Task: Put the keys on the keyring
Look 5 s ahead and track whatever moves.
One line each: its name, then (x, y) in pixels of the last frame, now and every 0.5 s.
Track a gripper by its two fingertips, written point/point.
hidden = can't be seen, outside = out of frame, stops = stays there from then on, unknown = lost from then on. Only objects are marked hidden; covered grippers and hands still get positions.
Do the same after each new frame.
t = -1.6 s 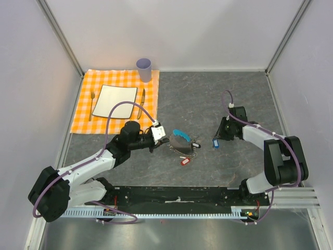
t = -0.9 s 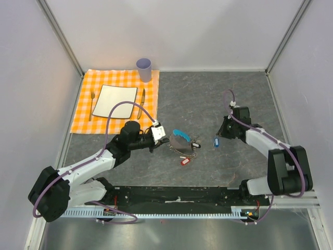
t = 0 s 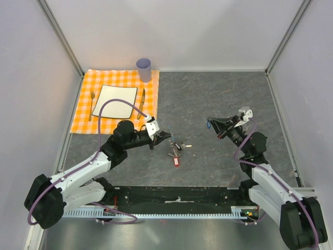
key with blue tag: (209, 123) (209, 128) (209, 133) (210, 138) (209, 136) (209, 135) (208, 132) (207, 129) (206, 126) (199, 130) (190, 137)
robot's right gripper: (208, 118)/(208, 118) (218, 124)/(218, 124) (218, 139)/(218, 139) (209, 133)/(209, 133) (207, 130)/(210, 130) (213, 121)/(215, 122) (207, 131)/(209, 132) (207, 132)/(208, 132) (209, 123)/(209, 123) (198, 124)/(198, 124) (189, 131)/(189, 131)

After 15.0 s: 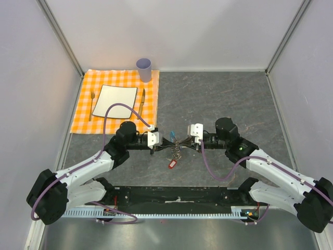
key with red tag: (172, 163) (172, 163) (172, 163) (172, 163) (172, 163) (172, 163) (172, 163) (172, 163) (172, 163) (174, 160) (181, 150)
key with black tag: (180, 147) (180, 147) (180, 147) (180, 147) (180, 147) (180, 147) (180, 147) (180, 147) (180, 147) (177, 146) (175, 136)
robot's left gripper: (175, 145)/(175, 145) (175, 145)/(175, 145) (175, 145)/(175, 145) (175, 145)/(175, 145) (175, 145)/(175, 145) (175, 146)/(175, 146) (175, 146)/(175, 146) (175, 146)/(175, 146) (175, 146)/(175, 146) (171, 145)/(171, 145) (164, 153)/(164, 153)

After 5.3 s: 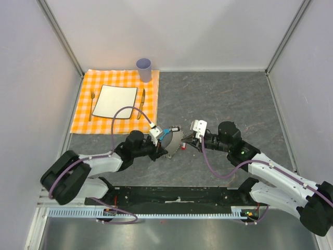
metal keyring with blue handle: (172, 143) (171, 143) (171, 143) (171, 143) (171, 143) (171, 143) (171, 143) (172, 140) (176, 142) (177, 146) (177, 147)
key with blue tag: (183, 142) (184, 141) (186, 139) (187, 136) (187, 136) (187, 137) (187, 137) (188, 137) (189, 138) (188, 144) (186, 145)
key with red tag: (184, 145) (187, 145) (187, 145) (187, 144) (187, 144) (187, 144) (187, 144) (187, 145) (187, 150) (185, 160) (185, 164)
key with black tag: (175, 129) (175, 130) (175, 130) (175, 130) (175, 130) (175, 130) (175, 130) (176, 130) (177, 136) (177, 145) (177, 150)
robot's left gripper: (168, 151)/(168, 151) (164, 149)/(165, 150) (158, 156)/(162, 156) (160, 157)/(163, 157) (160, 159)/(163, 159) (162, 159)/(164, 159) (163, 159)/(164, 159) (161, 158)/(161, 158) (174, 135)/(174, 135) (177, 146)/(177, 146) (179, 145)/(179, 145)
robot's right gripper: (182, 140)/(182, 140) (182, 139)/(182, 139) (187, 133)/(187, 133) (187, 132)/(187, 132) (187, 132)/(187, 132) (187, 133)/(187, 133) (187, 133)/(187, 133) (187, 133)/(187, 133) (190, 132)/(190, 132) (187, 142)/(187, 142) (186, 143)/(186, 143)

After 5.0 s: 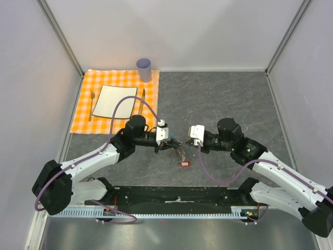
metal keyring with blue handle: (177, 147) (184, 126) (188, 115) (182, 142) stops
key with blue tag: (186, 145) (196, 134) (203, 126) (200, 129) stops
key with red tag: (185, 164) (190, 141) (195, 128) (200, 151) stops
key with black tag: (177, 150) (183, 132) (188, 119) (189, 125) stops
robot's left gripper: (179, 146)/(179, 146) (179, 132)/(179, 132) (189, 109)/(189, 109) (169, 152)/(169, 152) (168, 152)/(168, 152) (165, 153)/(166, 154) (164, 155)/(165, 156) (168, 151)/(170, 152) stops
robot's right gripper: (186, 143)/(186, 143) (191, 131)/(191, 131) (205, 120)/(205, 120) (201, 123)/(201, 123) (200, 124)/(200, 124) stops

